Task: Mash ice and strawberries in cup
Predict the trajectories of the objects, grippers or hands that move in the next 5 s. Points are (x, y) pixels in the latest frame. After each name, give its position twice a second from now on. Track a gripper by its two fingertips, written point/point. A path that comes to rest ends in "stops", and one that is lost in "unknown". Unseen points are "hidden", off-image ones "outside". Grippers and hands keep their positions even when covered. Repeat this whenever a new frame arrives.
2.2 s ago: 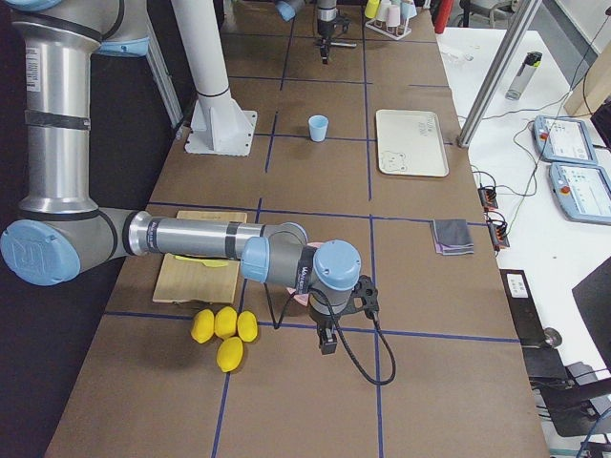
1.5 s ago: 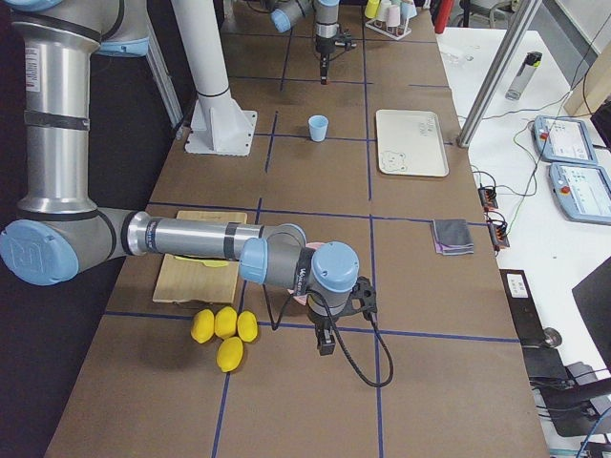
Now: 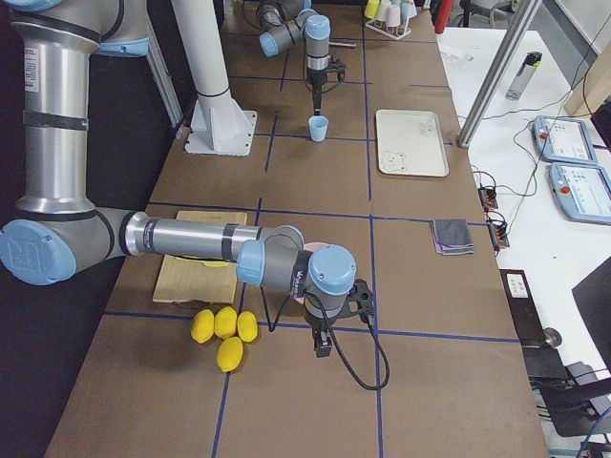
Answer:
robot's left gripper: (319, 103)/(319, 115) (331, 83)/(328, 95) (351, 48)/(346, 58) (351, 25)/(344, 35) (350, 29)/(345, 39) (350, 35)/(346, 44) (349, 38)/(347, 46) (349, 38)/(347, 46) (349, 41)/(347, 48) (347, 43)/(345, 50) (346, 48)/(345, 50)

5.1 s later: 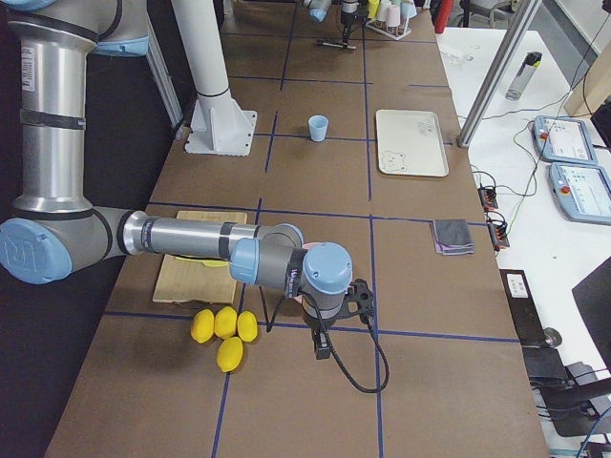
steel muddler with black tip: (336, 44) (354, 37) (367, 35) (369, 42) (360, 53) (345, 66) (330, 79) (326, 90) (323, 101) (322, 104) (325, 98)
robot's left gripper: (346, 48)/(345, 50) (364, 38)/(362, 40) (382, 31)/(379, 33) (385, 34)/(380, 35) (376, 48)/(369, 49) (351, 62)/(344, 63) (336, 69)/(329, 70) (333, 82)/(327, 83) (328, 93)/(321, 94) stops

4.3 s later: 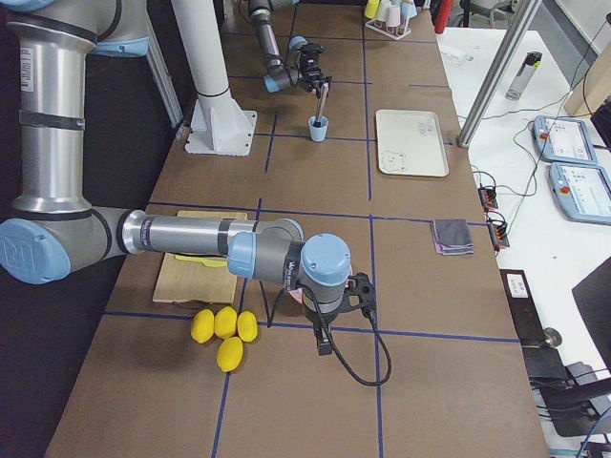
steel muddler with black tip: (321, 107) (324, 100) (327, 94) (334, 80) (341, 65) (349, 50) (348, 43) (344, 39) (340, 35) (336, 36) (334, 38)
robot's left gripper: (328, 96)/(321, 97) (328, 98)/(321, 99) (333, 87)/(326, 88) (345, 68)/(338, 69) (363, 59)/(356, 61) (364, 53)/(360, 56) (364, 32)/(362, 35) (353, 25)/(353, 29) (350, 33)/(349, 37) (344, 37)/(344, 41) (343, 37)/(342, 42)

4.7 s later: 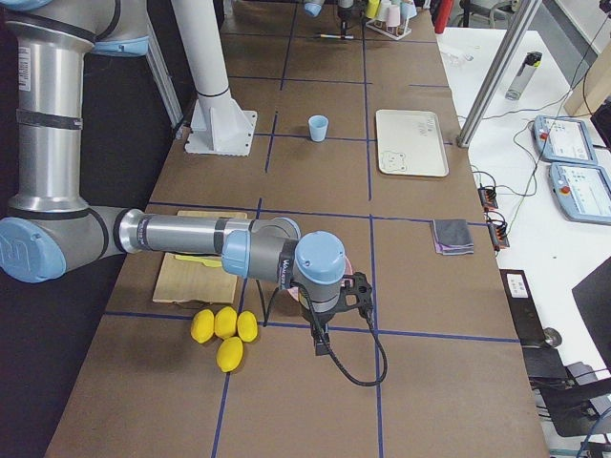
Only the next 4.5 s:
robot's left gripper: (343, 38)/(343, 41) (343, 36)/(342, 43) (345, 30)/(343, 40) outside/(345, 7) outside outside outside outside stops
robot's right gripper: (314, 310)/(320, 346) (314, 310)/(319, 347) (313, 310)/(319, 347) (313, 311)/(318, 348) (315, 311)/(321, 348) (313, 312)/(318, 349) (310, 315)/(314, 352) (308, 315)/(312, 352) stops

